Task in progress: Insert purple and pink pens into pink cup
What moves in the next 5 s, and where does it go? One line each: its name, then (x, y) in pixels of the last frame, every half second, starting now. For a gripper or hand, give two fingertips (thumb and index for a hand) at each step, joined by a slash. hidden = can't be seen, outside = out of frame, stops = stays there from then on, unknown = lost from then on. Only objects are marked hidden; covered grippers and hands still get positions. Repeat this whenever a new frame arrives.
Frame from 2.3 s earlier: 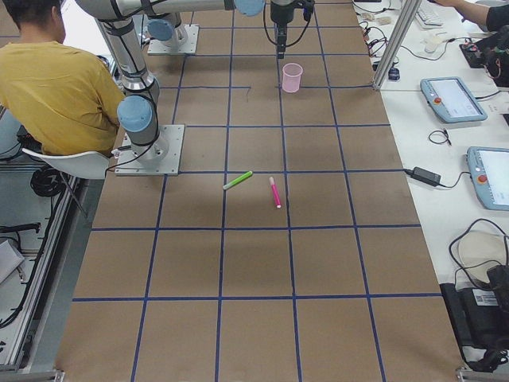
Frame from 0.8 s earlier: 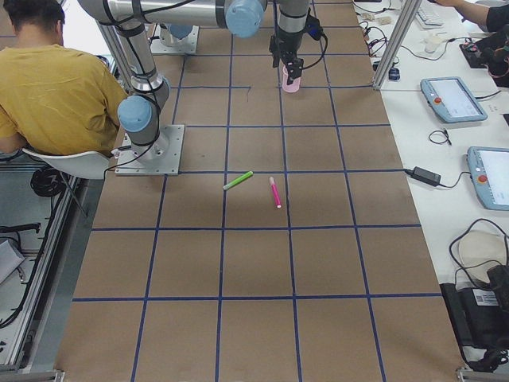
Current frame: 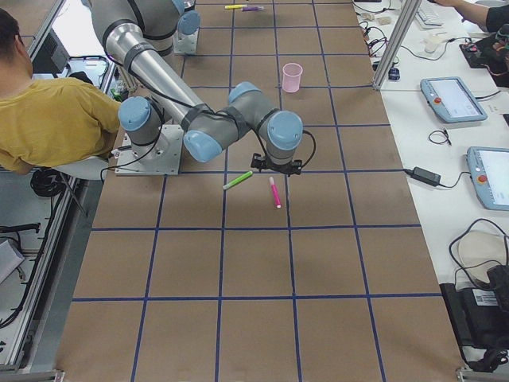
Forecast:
pink pen: (275, 193) hidden hidden hidden hidden hidden hidden (295, 96) (293, 79) (291, 59) (291, 64)
hand on the left: outside outside outside outside (36, 63)/(33, 53) outside outside outside outside (80, 91)/(81, 85) (80, 91)/(82, 85)
robot's left gripper: outside/(247, 2) (246, 0)/(243, 6) outside/(250, 3) (253, 2)/(251, 8) (248, 8)/(247, 13) (247, 9)/(245, 14) (246, 12)/(245, 15) (247, 12)/(246, 15) (247, 12)/(247, 14) (247, 12)/(247, 13) (250, 8)/(249, 9)
robot's right gripper: (262, 167)/(288, 172) (267, 188)/(289, 182) (267, 196)/(289, 192) (267, 199)/(287, 196) (269, 198)/(283, 196) (275, 197)/(279, 196) (284, 176)/(289, 176) (292, 109)/(296, 109) (292, 69)/(296, 69) (289, 59)/(293, 58) (287, 63)/(290, 62)

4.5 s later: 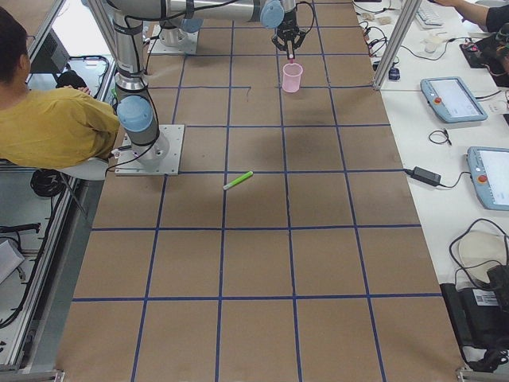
pink pen: (291, 57) (291, 65) (292, 72) (292, 78) stops
robot's left gripper: (248, 12)/(247, 13) (250, 7)/(249, 8) outside outside outside (260, 7)/(261, 7) (261, 24)/(263, 23) (271, 37)/(273, 36) (284, 48)/(287, 47) (284, 55)/(287, 54) (282, 58)/(285, 57)
robot's right gripper: (289, 59)/(293, 58) (287, 63)/(290, 63) (286, 67)/(290, 66) (283, 65)/(297, 63) (294, 59)/(315, 58) (286, 57)/(306, 66) (279, 49)/(286, 64) (277, 49)/(279, 62) (276, 46)/(278, 60) stops

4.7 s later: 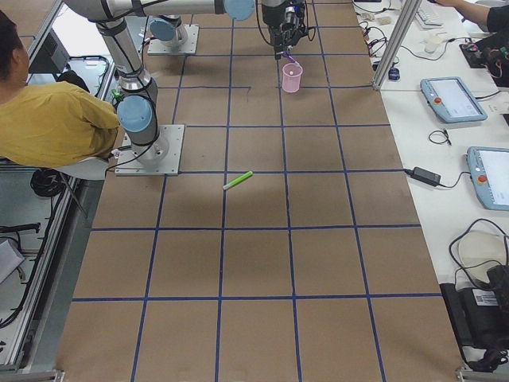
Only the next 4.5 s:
purple pen: (292, 60) (292, 66) (292, 73) (293, 78) stops
robot's left gripper: (284, 56)/(287, 55) (281, 59)/(284, 58) (280, 61)/(284, 59) (277, 58)/(290, 54) (272, 38)/(283, 38) outside/(272, 7) outside outside stops

